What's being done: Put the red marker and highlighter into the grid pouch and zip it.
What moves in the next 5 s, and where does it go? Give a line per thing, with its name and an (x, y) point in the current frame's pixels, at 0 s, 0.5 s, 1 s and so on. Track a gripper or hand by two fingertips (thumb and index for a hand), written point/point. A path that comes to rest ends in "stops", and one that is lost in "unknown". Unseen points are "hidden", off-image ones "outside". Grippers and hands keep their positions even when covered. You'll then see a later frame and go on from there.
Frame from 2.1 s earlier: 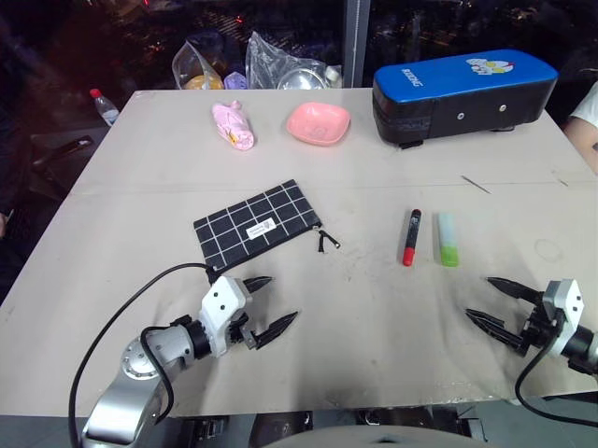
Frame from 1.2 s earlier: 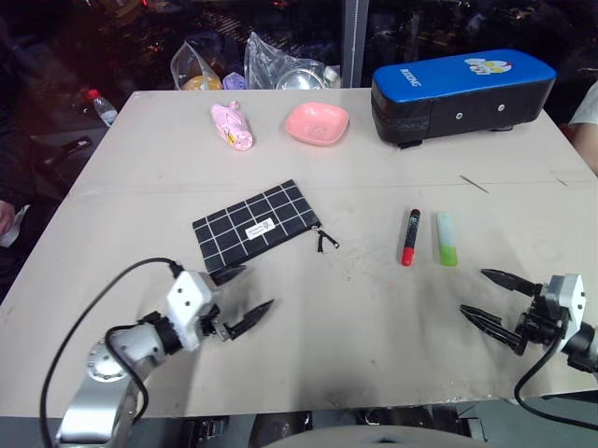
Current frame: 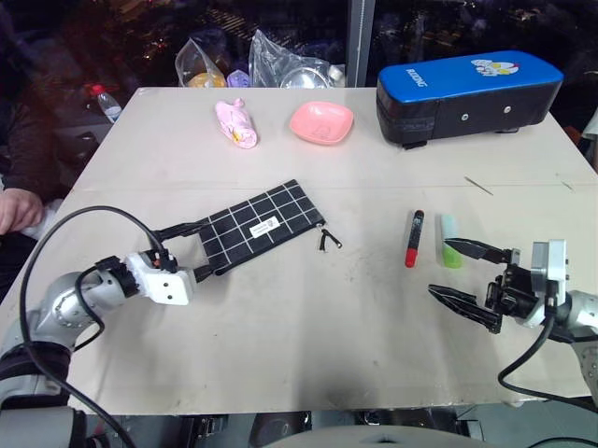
black grid pouch: (261, 227) (268, 229) (269, 222) (277, 212) (318, 205) (333, 210) (334, 209) (341, 206) (341, 204) (344, 202) (348, 199)
left gripper: (211, 222)/(222, 264) (249, 214)/(254, 252) (263, 219)/(264, 240) (278, 221)/(278, 227) (306, 209)/(308, 213) (321, 214)/(323, 219) (325, 213)/(327, 218) (331, 209)/(333, 213) (334, 203)/(336, 207) (338, 202)/(340, 207) (340, 202)/(342, 207)
right gripper: (444, 241)/(428, 287) (448, 243)/(430, 287) (447, 241)/(428, 284) (441, 230)/(419, 268) (420, 189)/(389, 212) (403, 189)/(378, 199) (387, 191)/(383, 195) (372, 203)/(368, 206) (348, 208)/(344, 212) (324, 219)/(322, 223) (317, 225)/(313, 236)
hand on the right: (0, 219)/(3, 233) (0, 211)/(2, 224) (0, 209)/(2, 222) (0, 208)/(2, 220) (0, 209)/(2, 221) (0, 207)/(2, 220) (0, 204)/(2, 217) (0, 199)/(3, 211) stops

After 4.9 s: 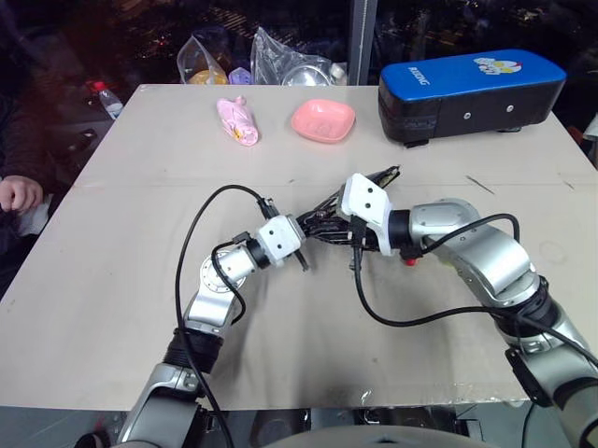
black grid pouch: (348, 200) (350, 198) (353, 202) (354, 205) (361, 198) (361, 195) (361, 194) (361, 194) (379, 203) (385, 205) (381, 198)
red and black marker: (412, 238) (413, 238) (416, 239) (418, 239) (422, 240) (433, 225) (450, 200) (466, 175) (431, 194) (392, 204) (376, 203)
left gripper: (340, 203)/(342, 207) (340, 202)/(342, 207) (340, 209)/(342, 213) (341, 211)/(343, 216) (347, 206)/(349, 211) (348, 203)/(350, 208) (348, 203)/(350, 208) (349, 203)/(350, 208) (364, 210)/(366, 215) (370, 211)/(372, 216) (366, 205)/(368, 209)
right gripper: (307, 229)/(306, 232) (355, 208)/(346, 233) (382, 185)/(378, 189) (354, 203)/(348, 212) (406, 168)/(381, 205) (446, 184)/(417, 213) (466, 186)/(445, 207) (486, 189)/(474, 200) (452, 185)/(451, 200) (404, 188)/(403, 205) (428, 207)/(411, 231)
hand on the right: (0, 200)/(7, 211) (0, 201)/(10, 211) (0, 201)/(11, 213) (1, 200)/(11, 211) (8, 195)/(17, 207) (9, 195)/(19, 208) (7, 198)/(18, 210) (6, 200)/(16, 212) (1, 203)/(11, 217) (6, 201)/(17, 212) (3, 200)/(9, 213)

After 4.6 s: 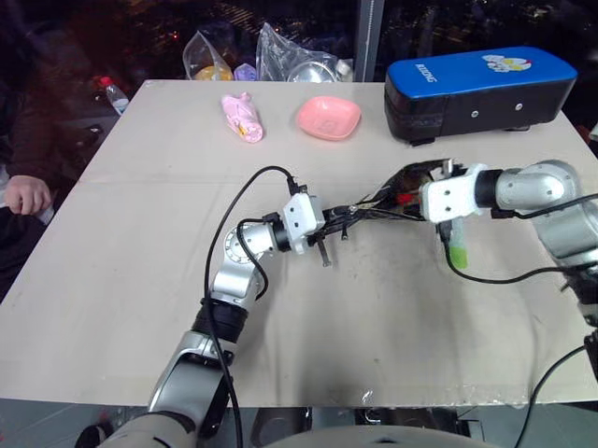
black grid pouch: (385, 199) (380, 198) (376, 198) (374, 199) (381, 203) (391, 208) (389, 205) (385, 197) (386, 195) (383, 186) (391, 185)
red and black marker: (381, 203) (374, 203) (368, 203) (364, 203) hidden hidden hidden hidden hidden hidden hidden
green highlighter: (454, 240) (454, 240) (463, 233) (485, 204) (426, 200) (392, 210) (392, 212) hidden hidden hidden hidden
left gripper: (370, 207)/(372, 212) (365, 204)/(367, 209) (360, 202)/(362, 207) (360, 204)/(362, 209) (369, 210)/(370, 214) (377, 215)/(378, 220) (375, 211)/(377, 216) (369, 199)/(372, 204) (370, 196)/(373, 202) (366, 189)/(368, 194) (371, 189)/(374, 194)
right gripper: (399, 169)/(389, 211) (435, 217)/(417, 236) (473, 247)/(451, 251) (500, 209)/(488, 223) (447, 190)/(444, 212) (416, 187)/(412, 216) (434, 172)/(419, 219) (397, 218)/(371, 240) (352, 198)/(337, 214) (347, 194)/(341, 202) (351, 195)/(348, 202)
hand on the left: outside outside (22, 238)/(40, 243) (21, 233)/(38, 241) (22, 229)/(38, 238) (23, 228)/(39, 237) stops
hand on the right: (5, 201)/(16, 213) (2, 200)/(7, 213) (0, 200)/(0, 214) (0, 201)/(0, 215) (0, 199)/(2, 211) (0, 197)/(3, 209) (0, 195)/(9, 204) stops

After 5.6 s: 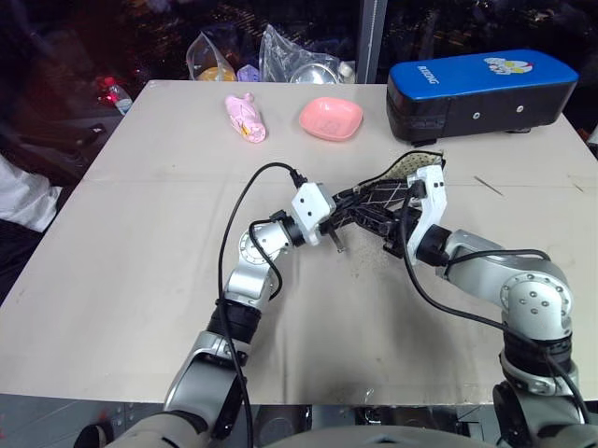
left gripper: (369, 191)/(372, 197) (369, 192)/(372, 197) (369, 193)/(372, 199) (369, 195)/(372, 201) (362, 195)/(365, 201) (360, 196)/(363, 202) (360, 197)/(363, 203) stops
right gripper: (350, 200)/(346, 208) (351, 200)/(346, 208) (348, 198)/(342, 208) (345, 197)/(338, 209) (336, 197)/(332, 205) (339, 196)/(335, 202) (394, 185)/(388, 195) (418, 183)/(411, 196) (362, 195)/(357, 203) (359, 194)/(354, 201) (375, 187)/(371, 192)

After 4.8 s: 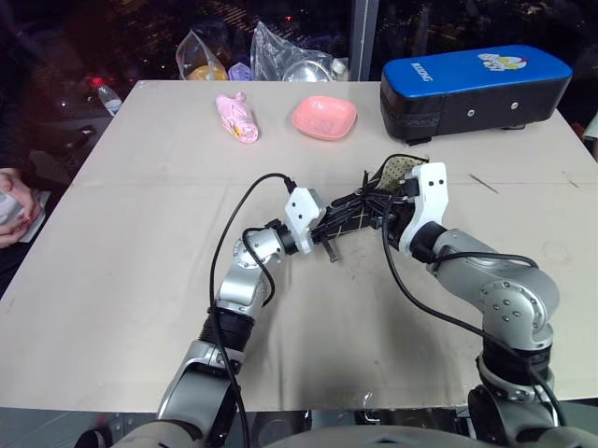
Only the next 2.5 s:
black grid pouch: (377, 196) (378, 196) (381, 198) (383, 200) (364, 201) (353, 213)
left gripper: (360, 202)/(363, 207) (361, 201)/(363, 206) (361, 200)/(363, 206) (361, 200)/(363, 205) (350, 208)/(351, 214) (297, 241)/(313, 267)
right gripper: (365, 190)/(362, 195) (390, 183)/(386, 187) (424, 180)/(421, 184) (459, 178)/(456, 182) (488, 208)/(454, 223) (500, 247)/(474, 274)

